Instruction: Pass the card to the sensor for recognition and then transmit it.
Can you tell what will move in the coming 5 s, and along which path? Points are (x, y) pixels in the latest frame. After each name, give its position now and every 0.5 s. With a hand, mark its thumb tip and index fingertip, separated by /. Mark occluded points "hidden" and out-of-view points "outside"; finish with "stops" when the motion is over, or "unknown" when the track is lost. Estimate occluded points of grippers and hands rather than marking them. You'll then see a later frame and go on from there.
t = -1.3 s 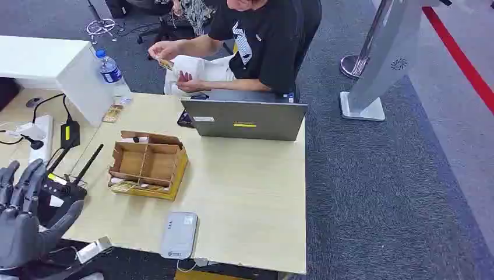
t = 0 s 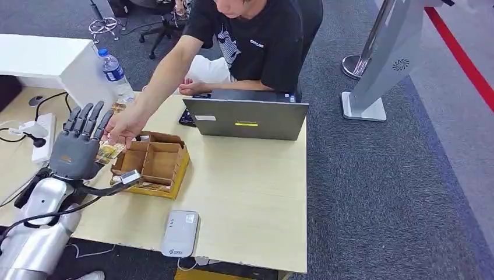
yellow printed card: (109, 152) (110, 145) (108, 143) (149, 176) (182, 203) (178, 205) (173, 208) (175, 213) (177, 218) (173, 215) (153, 164)
robot hand: (103, 160)/(110, 113) (118, 145)/(109, 129) (111, 146)/(110, 137) (151, 180)/(153, 170) (183, 207)/(187, 197) (179, 209)/(183, 200) (175, 212)/(179, 202) (176, 217)/(181, 207) (178, 221)/(183, 212) (174, 217)/(179, 208) (158, 166)/(159, 157)
human hand on the left: (110, 142)/(104, 138) (110, 132)/(106, 133) (112, 130)/(102, 126) (130, 97)/(122, 95) (145, 71)/(138, 70) (146, 72)/(140, 72) (147, 73)/(140, 73) (147, 67)/(142, 67) (150, 65)/(145, 64) (156, 92)/(151, 95) (151, 108)/(140, 110)

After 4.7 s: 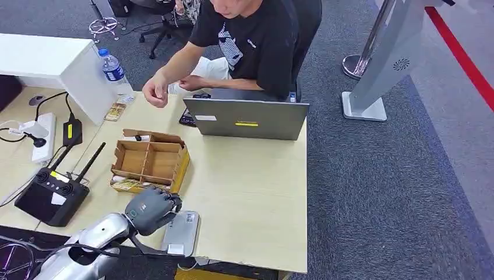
yellow printed card: (173, 212) (140, 131) (145, 122) (157, 97) (166, 97) (169, 104) stops
robot hand: (174, 215)/(179, 206) (147, 134)/(145, 124) (147, 126)/(144, 118) (163, 151)/(158, 116) (167, 188)/(172, 145) (159, 206)/(171, 166) (149, 208)/(158, 167) (143, 208)/(150, 167) (150, 203)/(156, 163) (151, 179)/(155, 147) (150, 150)/(151, 128)
human hand on the left: (159, 98)/(154, 102) (145, 115)/(131, 116) (141, 118)/(131, 117) (151, 95)/(145, 97) (163, 91)/(158, 93) (166, 93)/(161, 95) (163, 92)/(156, 93) (160, 90)/(152, 92) (160, 90)/(152, 92) (155, 94)/(145, 95) (150, 98)/(136, 98)
human hand on the right: (179, 82)/(183, 80) (180, 77)/(184, 74) (181, 80)/(185, 76) (181, 80)/(185, 77) (182, 82)/(184, 83) (185, 79)/(184, 85) (188, 73)/(185, 81) stops

